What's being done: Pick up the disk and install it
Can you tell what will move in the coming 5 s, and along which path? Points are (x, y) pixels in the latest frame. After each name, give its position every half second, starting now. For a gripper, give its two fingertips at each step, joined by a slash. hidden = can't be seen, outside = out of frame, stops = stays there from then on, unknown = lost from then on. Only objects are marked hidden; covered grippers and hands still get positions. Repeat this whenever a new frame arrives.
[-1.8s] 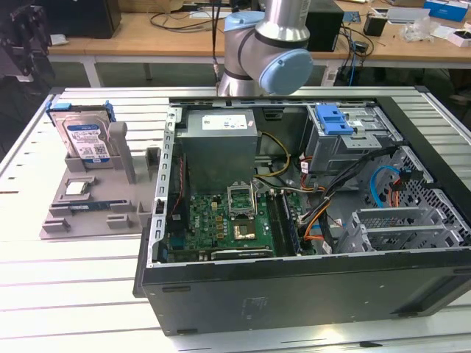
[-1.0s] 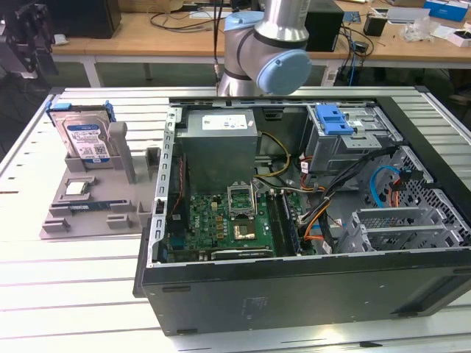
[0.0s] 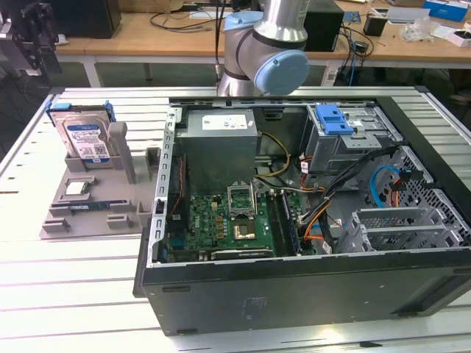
black two-finger gripper: (41, 88)/(54, 72) (45, 91)/(56, 76) (48, 95)/(59, 79) (50, 98)/(60, 82) (51, 103)/(61, 87) (55, 110)/(65, 94) (59, 116)/(68, 100) (63, 122)/(71, 106) (66, 129)/(74, 113) (70, 135)/(77, 119) (71, 137)/(78, 121)

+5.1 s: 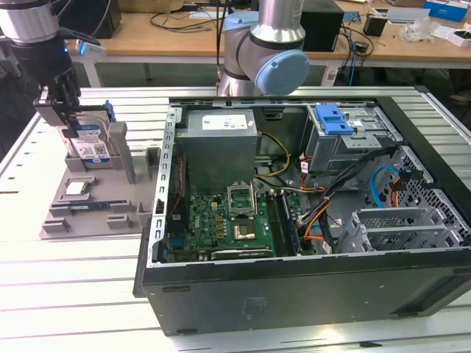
hard disk in blue caddy: (87, 136) (87, 136) (87, 136) (87, 136) (87, 136) (87, 136) (87, 135) (86, 132) (84, 129) (83, 124) (81, 121)
black two-finger gripper: (71, 137)/(78, 121) (70, 134)/(77, 119) (70, 132)/(76, 120) (71, 131)/(74, 122) (71, 131)/(74, 122) (71, 131)/(74, 122) (71, 130)/(74, 122) (69, 127)/(73, 118) (68, 123)/(71, 114) (66, 118)/(70, 110) (64, 115)/(68, 106)

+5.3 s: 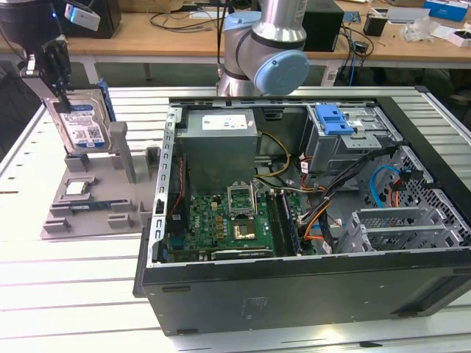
hard disk in blue caddy: (80, 119) (79, 114) (77, 109) (75, 103) (74, 97) (72, 92) (70, 86) (68, 81) (65, 74) (62, 68) (59, 61)
black two-finger gripper: (63, 113)/(67, 104) (61, 107)/(65, 98) (58, 100)/(62, 92) (54, 93)/(59, 85) (52, 87)/(57, 79) (49, 81)/(54, 73) (46, 76)/(51, 68) (43, 71)/(49, 63) (40, 63)/(45, 56) (37, 56)/(42, 48) (33, 47)/(39, 40)

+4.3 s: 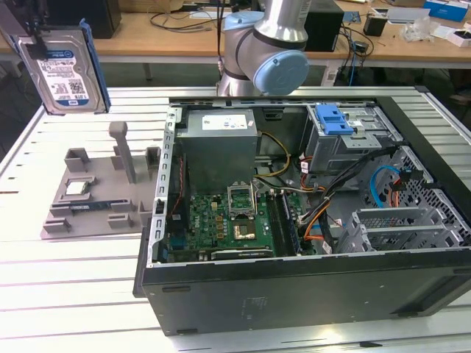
hard disk in blue caddy: (63, 71) (60, 63) (58, 56) (55, 49) (52, 42) (49, 34) (45, 27) (44, 22) (45, 19) (45, 16) (50, 15)
black two-finger gripper: (38, 59)/(43, 51) (34, 51)/(40, 43) (30, 42)/(36, 35) (27, 34)/(33, 27) (23, 26)/(29, 20) (19, 17)/(26, 12) (15, 9)/(22, 4) outside outside outside outside

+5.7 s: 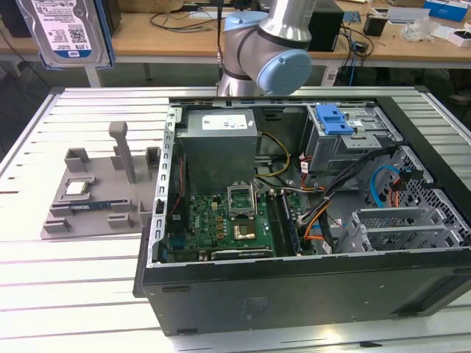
hard disk in blue caddy: (63, 15) (78, 16) (93, 16) (105, 16) (113, 16) (125, 17) (134, 17) (146, 17) (157, 17) (167, 17) (178, 17)

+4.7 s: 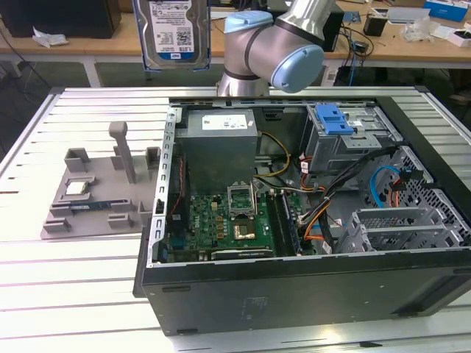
hard disk in blue caddy: (171, 17) (182, 17) (194, 17) (206, 18) (218, 18) (229, 18) (241, 18) (256, 18) (270, 18) (283, 18) (296, 18)

